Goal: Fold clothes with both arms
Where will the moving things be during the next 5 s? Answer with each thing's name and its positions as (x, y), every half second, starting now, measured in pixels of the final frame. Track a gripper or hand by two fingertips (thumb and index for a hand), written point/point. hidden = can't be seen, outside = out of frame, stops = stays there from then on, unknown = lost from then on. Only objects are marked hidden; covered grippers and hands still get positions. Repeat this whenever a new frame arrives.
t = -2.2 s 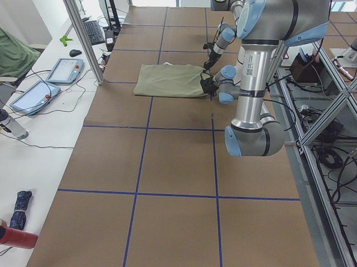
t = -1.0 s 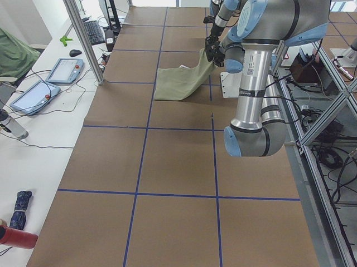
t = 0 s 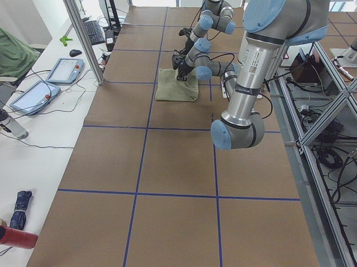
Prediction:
olive green shirt: (177, 85) (176, 86) (176, 86) (175, 86) (175, 85) (172, 83) (170, 81) (168, 79) stops
robot's left gripper: (177, 79)/(177, 79) (168, 87)/(168, 86) (164, 90)/(164, 90) (164, 89)/(164, 88) (161, 89)/(163, 80) (161, 91)/(164, 80) (162, 91)/(164, 80) (162, 91)/(164, 80) (165, 92)/(167, 81) (168, 92)/(170, 82) (168, 92)/(171, 81)
robot's right gripper: (180, 60)/(180, 60) (172, 65)/(172, 65) (168, 68)/(169, 68) (168, 69)/(169, 68) (170, 69)/(175, 64) (177, 77)/(181, 70) (167, 75)/(171, 67) (153, 66)/(158, 58) (148, 66)/(153, 59) (151, 65)/(154, 58) (153, 70)/(158, 65)

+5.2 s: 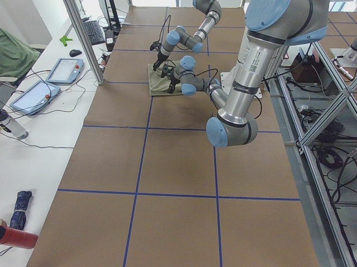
robot's left gripper: (168, 92)/(171, 81) (168, 92)/(171, 81) (168, 92)/(171, 81) (168, 92)/(171, 80) (168, 92)/(171, 81) (168, 94)/(170, 83) (164, 94)/(166, 84) (158, 96)/(159, 87) (144, 105)/(145, 95) (140, 101)/(142, 91) (149, 87)/(153, 77)
robot's right gripper: (154, 70)/(158, 67) (153, 71)/(156, 68) (155, 71)/(155, 70) (153, 68)/(153, 68) (152, 65)/(153, 64) (150, 65)/(153, 60) (152, 57)/(155, 50) (153, 56)/(156, 49) (154, 57)/(157, 50) (155, 57)/(157, 50) (154, 49)/(154, 41)

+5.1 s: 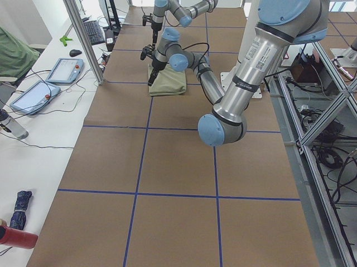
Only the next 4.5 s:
hand on the right: outside outside outside (6, 18)/(9, 23) (21, 24)/(24, 29) (42, 33)/(45, 37) (54, 37)/(58, 41) (59, 37)/(63, 41) (63, 37)/(68, 42) (65, 37)/(70, 42)
robot's left gripper: (149, 86)/(154, 77) (133, 102)/(143, 94) (126, 145)/(138, 132) (138, 181)/(147, 164) (154, 195)/(162, 176) (153, 200)/(161, 181) (153, 195)/(161, 176) (151, 192)/(159, 173) stops
robot's right gripper: (154, 46)/(154, 38) (157, 19)/(155, 12) (169, 5)/outside (179, 9)/(177, 4) stops

